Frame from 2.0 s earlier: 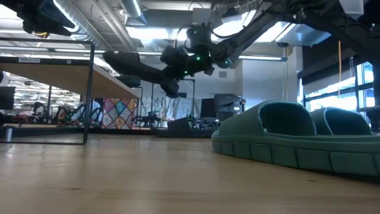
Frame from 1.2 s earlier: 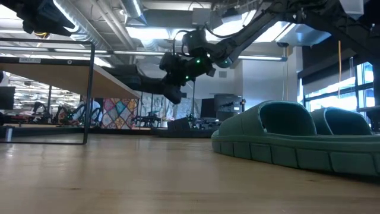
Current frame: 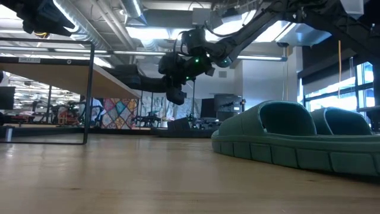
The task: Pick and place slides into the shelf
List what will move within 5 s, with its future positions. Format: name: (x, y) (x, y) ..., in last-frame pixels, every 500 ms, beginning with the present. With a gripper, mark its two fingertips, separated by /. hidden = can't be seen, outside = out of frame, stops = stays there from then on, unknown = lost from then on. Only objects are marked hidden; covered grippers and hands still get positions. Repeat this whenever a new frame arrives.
robot's left gripper: (72, 35)/(75, 28) (72, 35)/(75, 28) (72, 35)/(75, 29) (72, 35)/(75, 29) (72, 35)/(75, 29) (74, 31)/(77, 25) (102, 28)/(108, 29) (111, 39)/(119, 41) (119, 60)/(127, 63) (118, 69)/(126, 72) (112, 71)/(120, 74)
robot's right gripper: (158, 88)/(158, 84) (157, 88)/(157, 80) (152, 87)/(153, 78) (150, 86)/(150, 77) (150, 86)/(150, 77) (149, 86)/(148, 76) (149, 86)/(148, 76) (149, 86)/(149, 76) (149, 86)/(149, 76) (149, 85)/(149, 76) (151, 81)/(152, 71)

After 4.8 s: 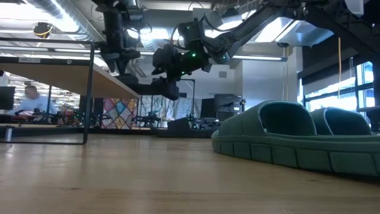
robot's left gripper: (114, 71)/(122, 74) (112, 71)/(120, 74) (110, 68)/(118, 71) (118, 25)/(123, 20) (91, 8)/outside (84, 26)/(84, 18) stops
robot's right gripper: (151, 84)/(152, 74) (152, 78)/(154, 68) (162, 64)/(163, 59) (178, 52)/(177, 55) (171, 70)/(172, 71) (167, 82)/(168, 83) (166, 83)/(168, 84) (164, 82)/(166, 83) (159, 81)/(161, 82) (154, 76)/(156, 76) (145, 53)/(147, 54)

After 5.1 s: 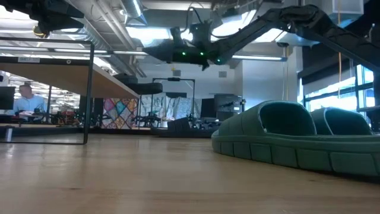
black slide sandal: (129, 84) (129, 84) (128, 84) (126, 84) (122, 83) (122, 83) (122, 83) (121, 82) (119, 82) (117, 83) (116, 83)
robot's right gripper: (143, 49)/(144, 50) (152, 66)/(153, 67) (167, 83)/(167, 84) (158, 84)/(159, 85) (151, 80)/(152, 80) (147, 69)/(147, 69) (158, 81)/(158, 81) (153, 82)/(153, 82) (149, 84)/(149, 84) (147, 84)/(147, 84) (146, 84)/(146, 85)

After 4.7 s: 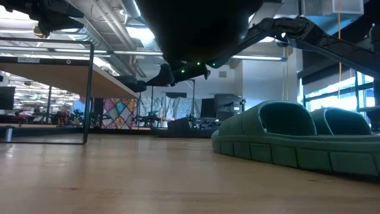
robot's right gripper: (146, 84)/(146, 84) (146, 83)/(146, 83) (155, 80)/(155, 80) (164, 83)/(168, 87) (193, 80)/(198, 86) (193, 82)/(199, 86) (197, 100)/(204, 102) (209, 119)/(220, 121) (210, 122)/(221, 124) (209, 95)/(220, 100) (209, 96)/(219, 104)

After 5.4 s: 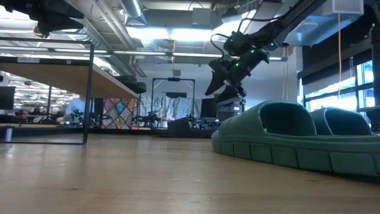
black slide sandal: (184, 130) (184, 130) (184, 130) (184, 130) (183, 130) (182, 118) (182, 99) (183, 79) (146, 38) (110, 14) (99, 11)
robot's left gripper: (84, 26)/(84, 18) (84, 26)/(84, 18) (84, 26)/(84, 18) (84, 26)/(84, 18) (84, 26)/(84, 18) (84, 26)/(84, 18) (84, 26)/(84, 18) (84, 26)/(84, 18) (84, 26)/(84, 18) (84, 27)/(84, 18) (76, 22)/(76, 12)
robot's right gripper: (206, 95)/(215, 102) (210, 107)/(222, 115) (210, 121)/(220, 128) (213, 124)/(224, 130) (210, 128)/(221, 134) (209, 131)/(215, 134) (202, 119)/(204, 120) (210, 80)/(212, 82) (193, 45)/(195, 48) (153, 40)/(155, 43) (144, 33)/(146, 36)

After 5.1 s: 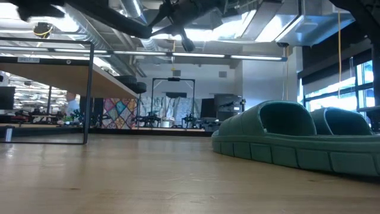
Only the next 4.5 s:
black slide sandal: (97, 10) (96, 10) (101, 32) (83, 54) (81, 58) (78, 59) (76, 62) (74, 63) (73, 62) (71, 61)
robot's left gripper: (67, 16)/(66, 6) outside outside outside outside outside outside outside outside outside
robot's right gripper: (144, 33)/(146, 36) (144, 33)/(146, 36) (144, 44)/(145, 47) (130, 67)/(131, 70) (129, 72)/(130, 75) (125, 70)/(128, 74) (124, 67)/(128, 74) (119, 57)/(127, 71) (119, 59)/(127, 73) (115, 56)/(123, 71)

